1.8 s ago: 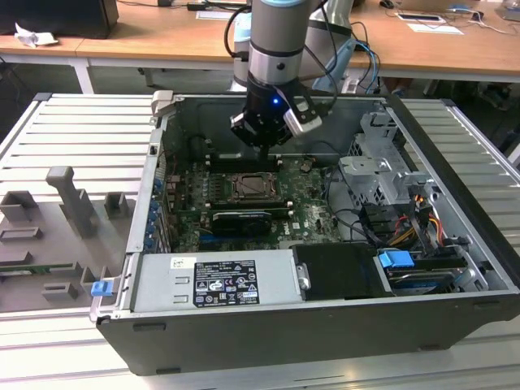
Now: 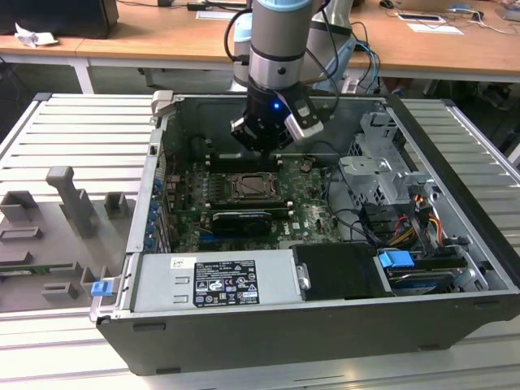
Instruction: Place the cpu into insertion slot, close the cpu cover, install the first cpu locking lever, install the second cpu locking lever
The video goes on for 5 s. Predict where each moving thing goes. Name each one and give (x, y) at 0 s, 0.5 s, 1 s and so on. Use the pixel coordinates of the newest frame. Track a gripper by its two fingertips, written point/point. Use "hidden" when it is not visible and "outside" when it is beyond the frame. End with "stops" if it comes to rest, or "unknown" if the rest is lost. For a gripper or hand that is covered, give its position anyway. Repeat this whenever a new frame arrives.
gripper: (264, 167)/(264, 167) (264, 168)/(264, 168) (264, 166)/(264, 166) (265, 167)/(265, 167) (265, 170)/(265, 170) (266, 173)/(266, 173) (266, 176)/(265, 176) (266, 180)/(266, 180) (266, 181)/(266, 181) (267, 187)/(266, 187) (267, 192)/(267, 192)

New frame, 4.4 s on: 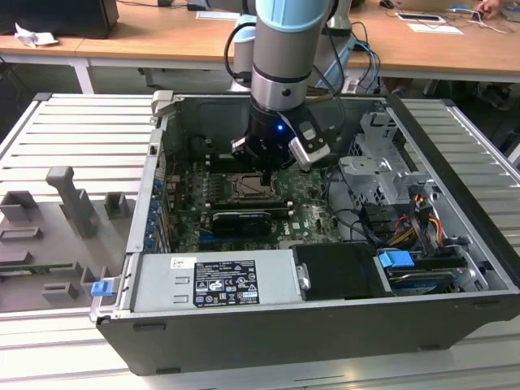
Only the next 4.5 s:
gripper: (267, 186)/(266, 186) (267, 191)/(267, 191) (260, 194)/(259, 194) (248, 195)/(247, 195) (244, 200)/(244, 200) (239, 202)/(239, 202) (233, 204)/(233, 204) stops

